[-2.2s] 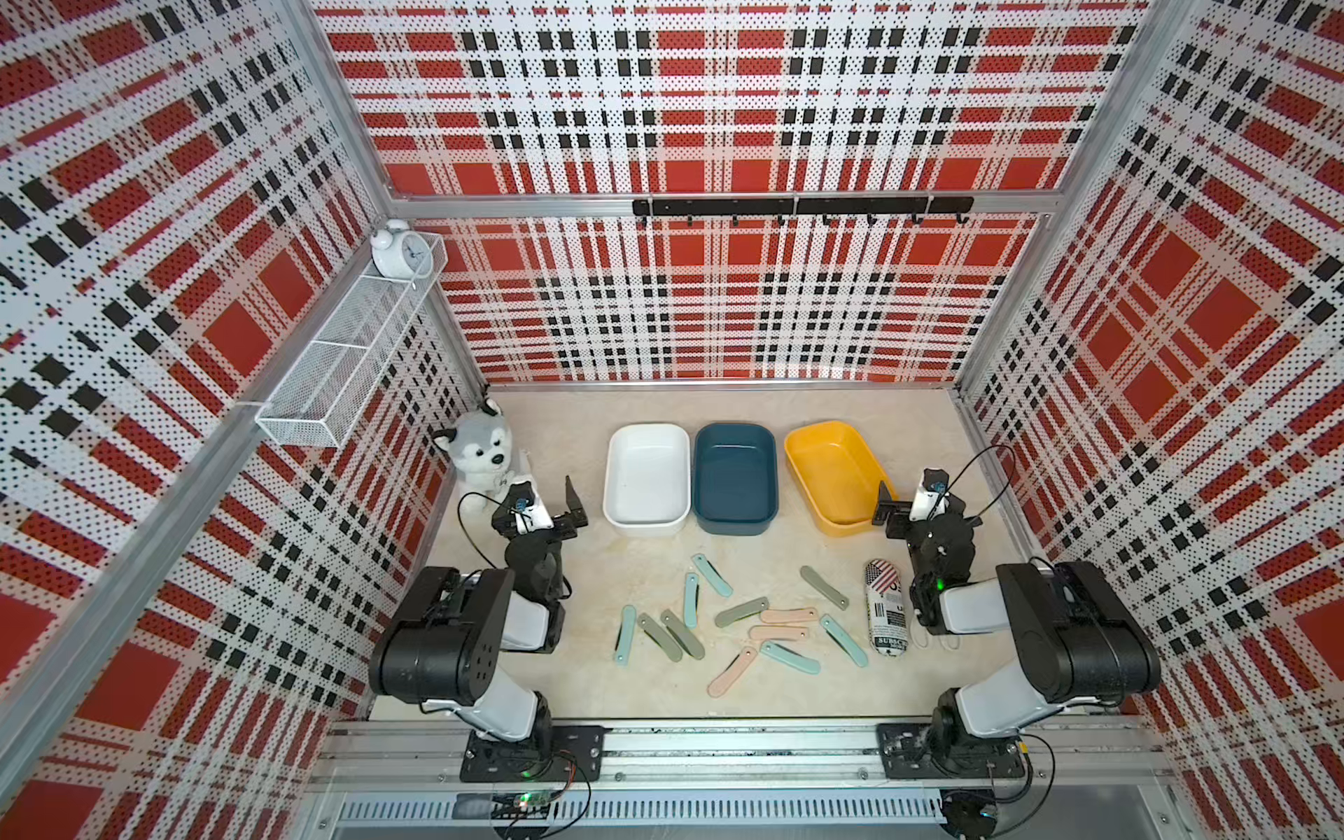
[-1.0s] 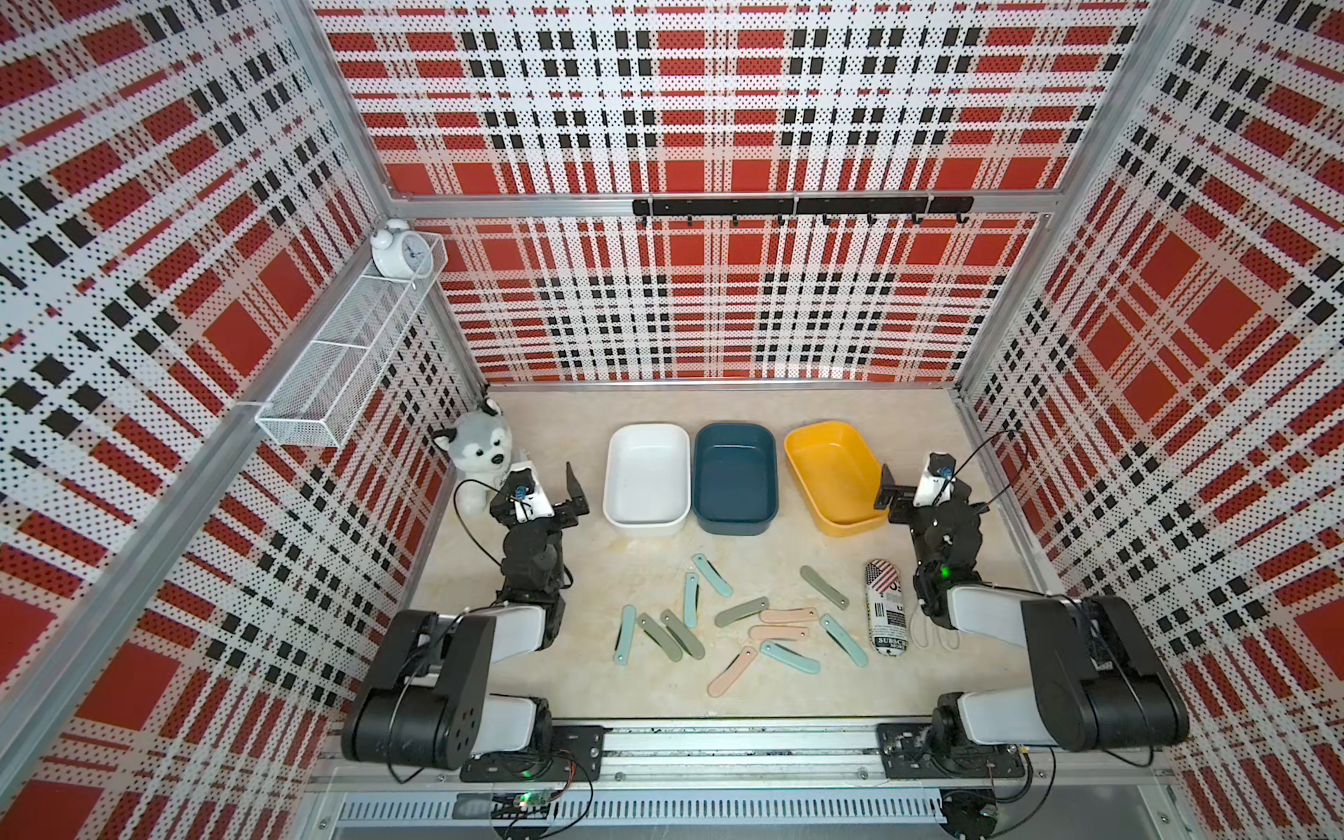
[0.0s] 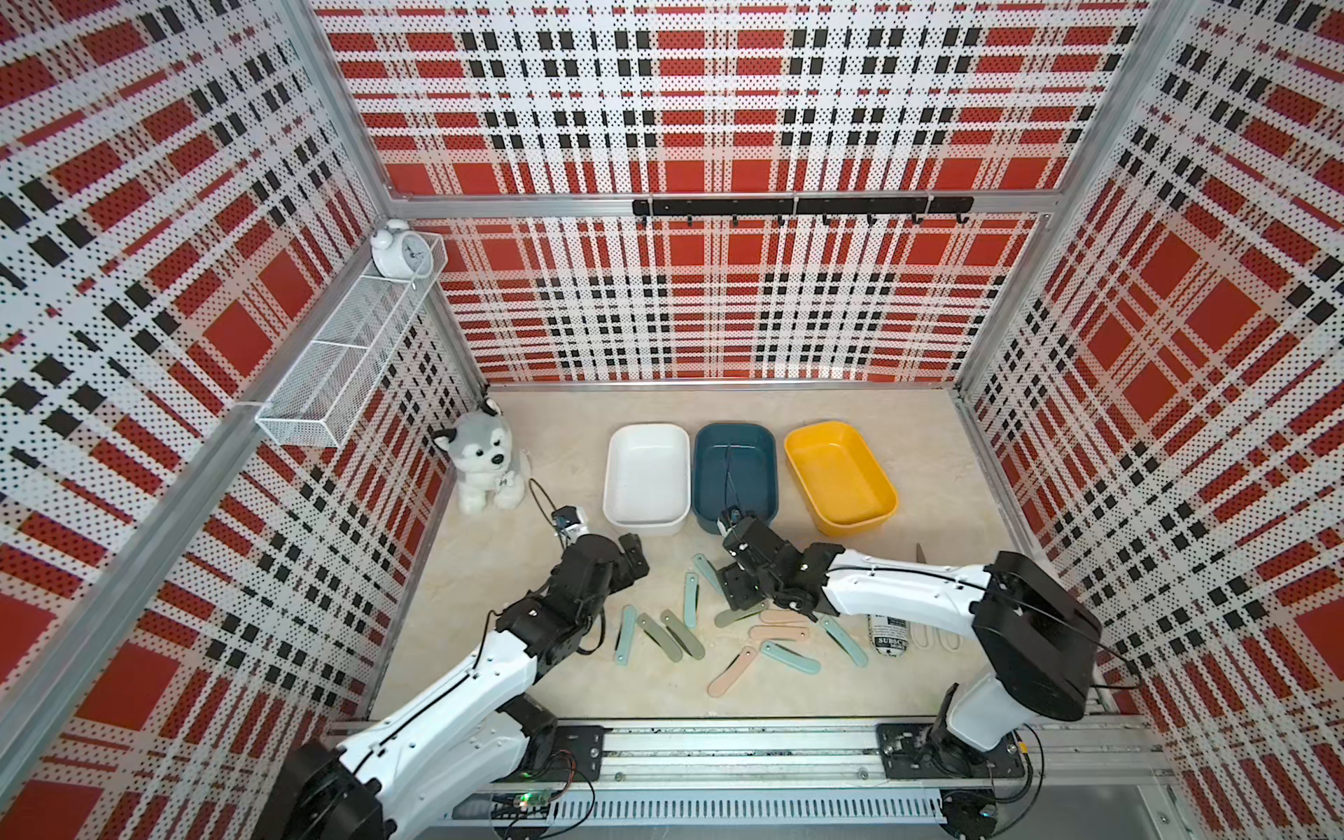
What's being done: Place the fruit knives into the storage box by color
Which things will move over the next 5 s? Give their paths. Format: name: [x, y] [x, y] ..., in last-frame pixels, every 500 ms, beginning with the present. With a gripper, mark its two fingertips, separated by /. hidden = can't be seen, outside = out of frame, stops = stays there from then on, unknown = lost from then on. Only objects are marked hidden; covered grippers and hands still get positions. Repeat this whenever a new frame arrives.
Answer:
light blue fruit knife: [712, 573] [712, 573] hidden hidden hidden hidden hidden hidden hidden [832, 485] [830, 485]
left gripper: [630, 535]/[645, 567] [628, 540]/[641, 571] [630, 533]/[643, 567] [631, 531]/[643, 565] [632, 530]/[643, 563] [664, 518]/[674, 556] [681, 514]/[689, 554] stops
right gripper: [720, 575]/[735, 607] [695, 565]/[714, 596] [699, 575]/[714, 586] [699, 568]/[714, 579] [699, 560]/[714, 573] [753, 500]/[766, 509] [832, 482]/[844, 492] [823, 475]/[836, 484] [843, 459]/[847, 478] [863, 442]/[859, 472] [857, 461]/[849, 492]

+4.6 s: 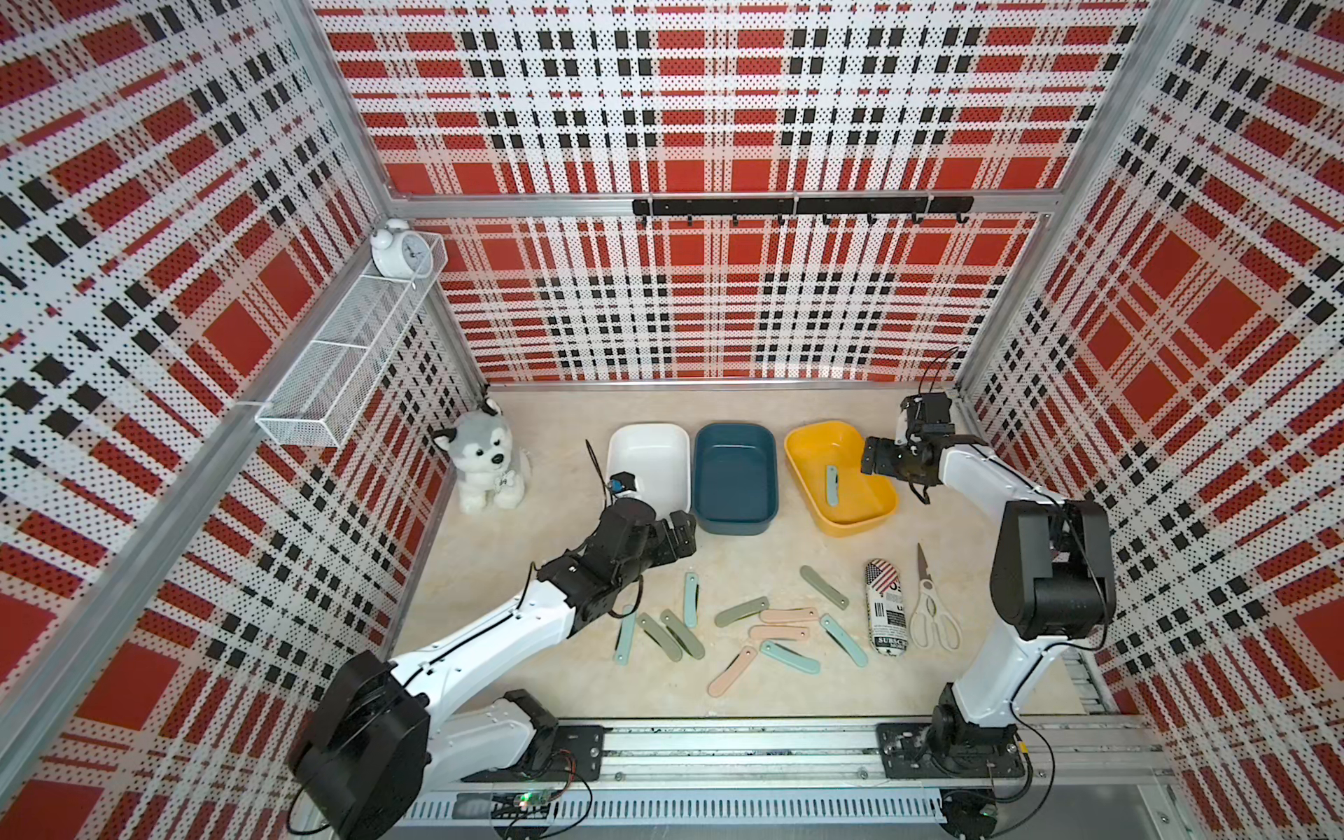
light blue fruit knife: [691, 598] [691, 598] hidden hidden hidden hidden hidden hidden [783, 523] hidden hidden
left gripper: [687, 512]/[695, 552] [691, 512]/[699, 552] [689, 549]/[703, 574] [686, 585]/[706, 596] [685, 608]/[707, 610] [688, 609]/[704, 611] [689, 609]/[701, 611] [717, 581]/[729, 583] [780, 517]/[793, 519] [802, 491]/[816, 493] [809, 484]/[824, 486]
right gripper: [867, 439]/[861, 470] [855, 466]/[846, 498] [856, 472]/[850, 506] [858, 478]/[853, 514] [859, 480]/[855, 518] [858, 475]/[854, 512] [858, 467]/[853, 505] [860, 465]/[854, 503] [865, 463]/[859, 502] [882, 467]/[872, 505] [884, 475]/[873, 512]

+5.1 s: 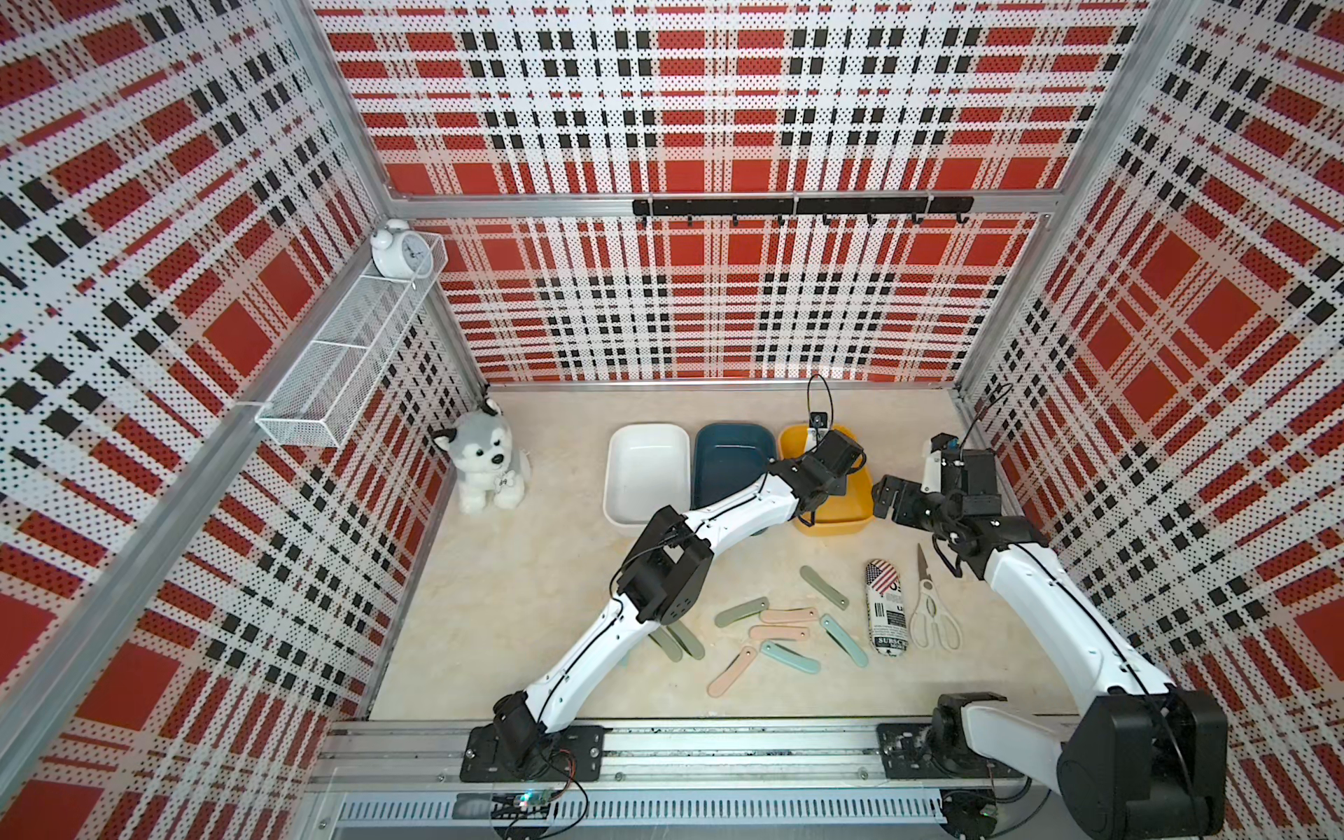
left gripper: [809, 485]/[823, 487] [802, 485]/[817, 487] [800, 481]/[821, 485] [773, 465]/[786, 489] [757, 458]/[765, 494] [758, 463]/[766, 499] [758, 464]/[766, 500] [748, 459]/[755, 496] [740, 460]/[747, 498] stops
right gripper: [882, 477]/[871, 514] [880, 479]/[869, 517] [853, 512]/[850, 552] [837, 547]/[837, 586] [820, 569]/[824, 606] [807, 574]/[815, 605] [808, 577]/[815, 600] [812, 567]/[816, 585] [814, 568]/[817, 586] [814, 571]/[816, 589] [806, 554]/[808, 571]

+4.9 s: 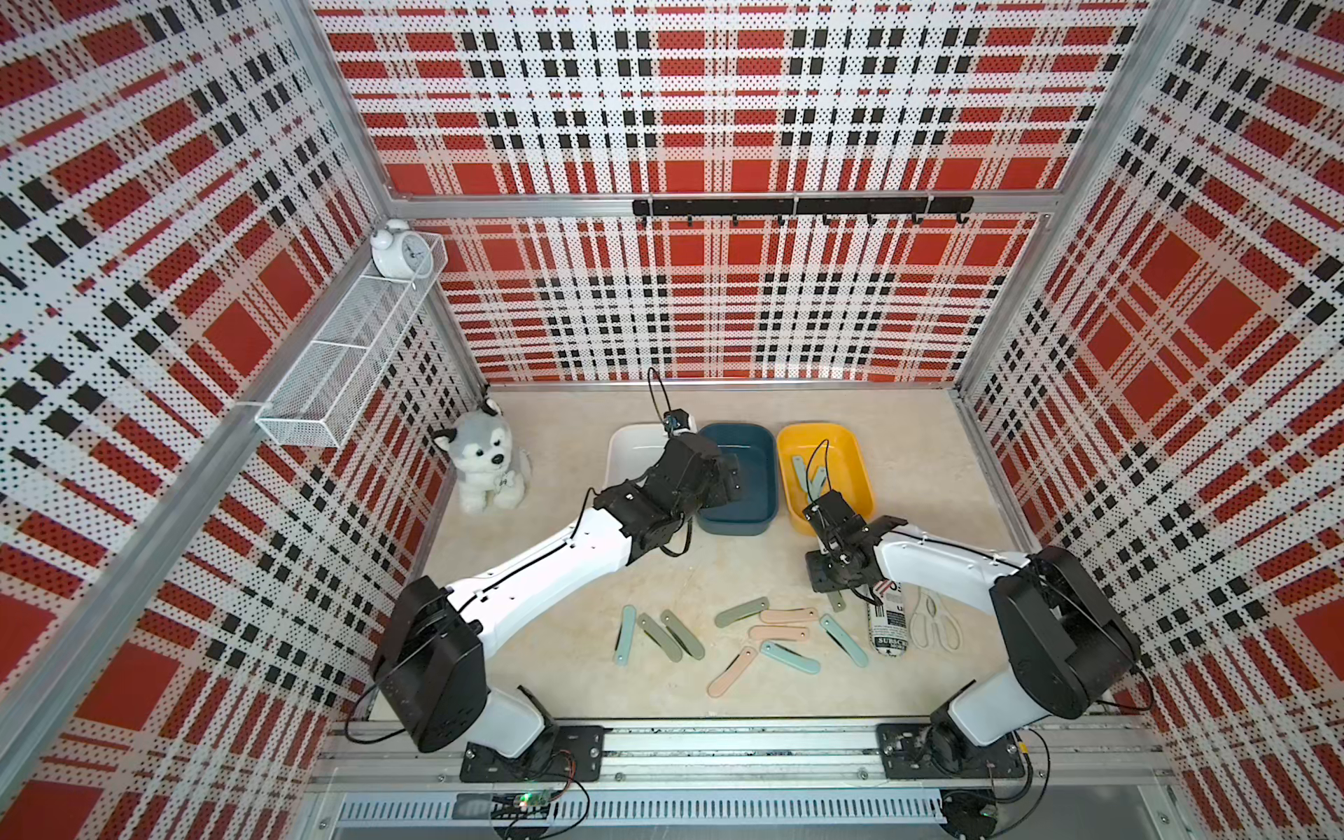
olive green fruit knife: [830, 586] hidden hidden [729, 481] stops
left gripper: [735, 462]/[741, 500] [727, 462]/[733, 500] [715, 466]/[721, 504] [704, 470]/[710, 507] [722, 500]/[723, 535] [746, 558]/[736, 588] [769, 600]/[751, 630] [770, 606]/[754, 635] [764, 609]/[751, 632] [758, 611]/[748, 630] [769, 571]/[760, 589]
right gripper: [815, 571]/[817, 588] [771, 487]/[775, 504] [746, 481]/[752, 496] [721, 476]/[729, 489] [707, 451]/[713, 478] [774, 453]/[774, 489] [821, 460]/[817, 500] stops

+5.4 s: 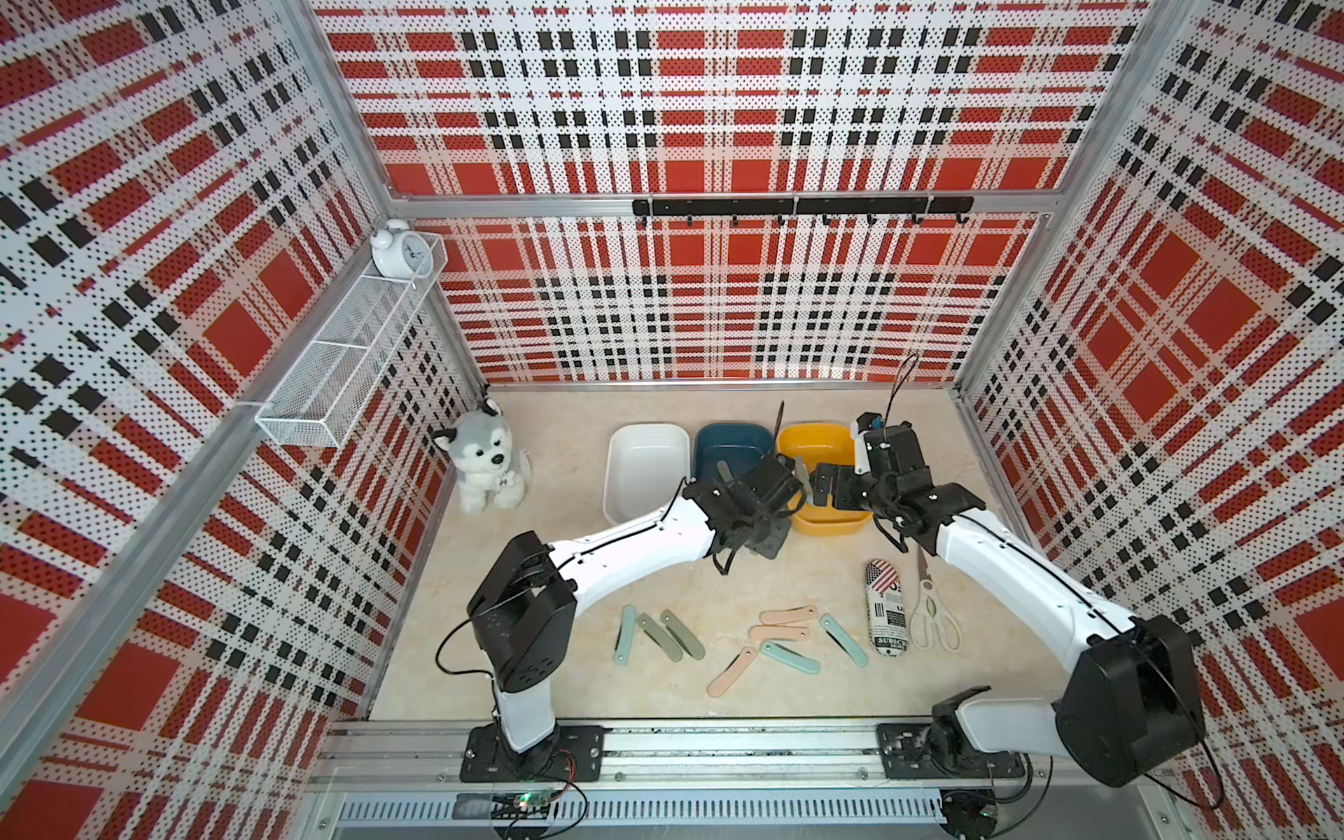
left gripper: [779, 538]/[771, 554] [762, 491]/[752, 504] [757, 483]/[745, 494] [761, 474]/[744, 487] [751, 459]/[735, 479] [714, 457]/[708, 488] [678, 456]/[682, 498] [674, 458]/[678, 501] [668, 458]/[674, 500] [668, 461]/[672, 503] [650, 456]/[657, 498]
right gripper: [815, 464]/[813, 504] [819, 475]/[817, 515] [819, 487]/[819, 527] [805, 517]/[810, 556] [771, 570]/[785, 609] [740, 624]/[758, 662] [711, 673]/[731, 710] [704, 668]/[723, 699] [714, 679]/[733, 703] [721, 677]/[736, 696] [710, 611]/[723, 630]

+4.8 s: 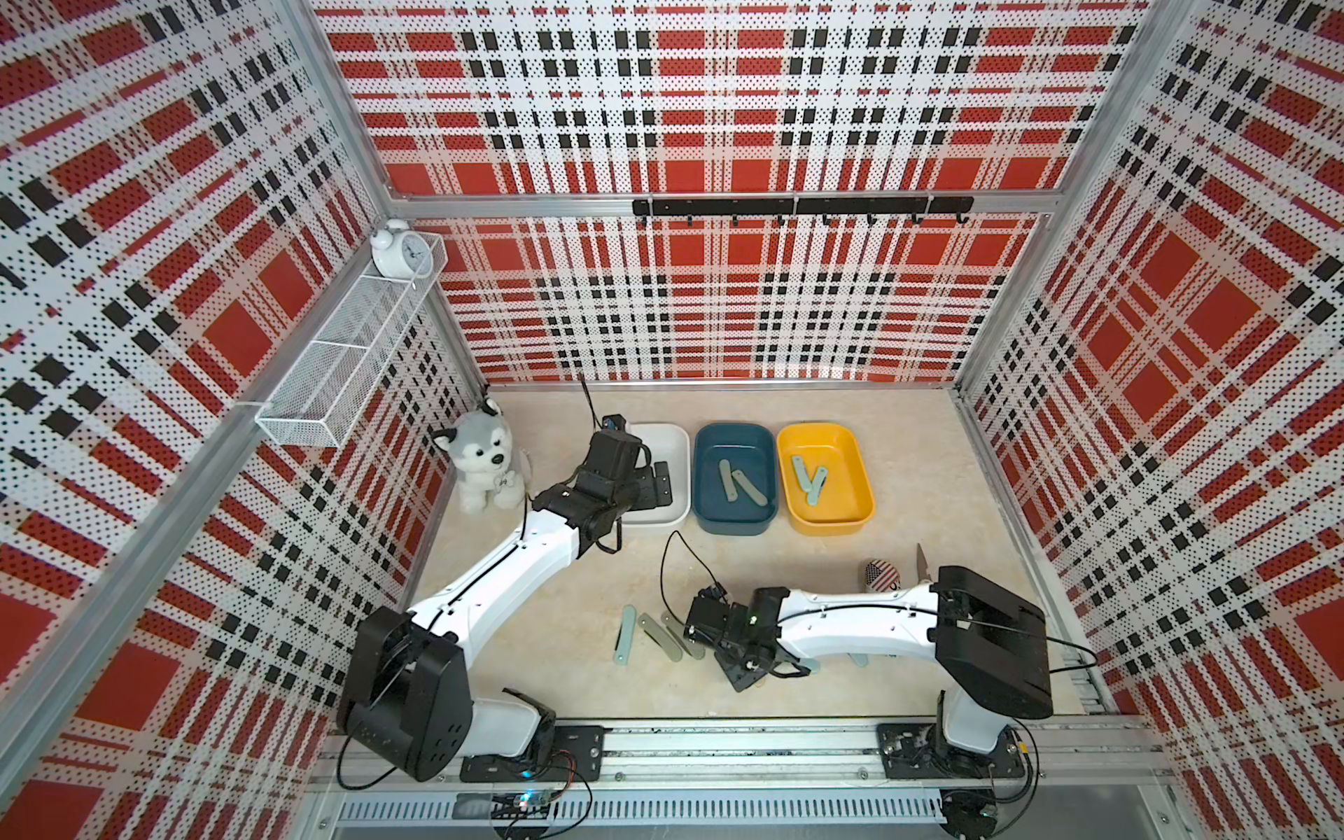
left gripper: [668, 462]/[672, 504] [630, 449]/[641, 491] [613, 459]/[626, 501] [609, 462]/[622, 504] [606, 464]/[618, 506] [627, 474]/[635, 517] [706, 519]/[699, 559] [795, 570]/[772, 601] [823, 605]/[794, 628] [808, 617]/[790, 636] [799, 610]/[786, 626]
right gripper: [725, 670]/[739, 689] [693, 544]/[703, 563] [660, 496]/[669, 513] [647, 485]/[656, 502] [645, 480]/[655, 502] [652, 457]/[662, 488] [745, 458]/[750, 497] [824, 471]/[822, 513] [844, 475]/[837, 517] [856, 473]/[848, 511] [857, 474]/[850, 512]

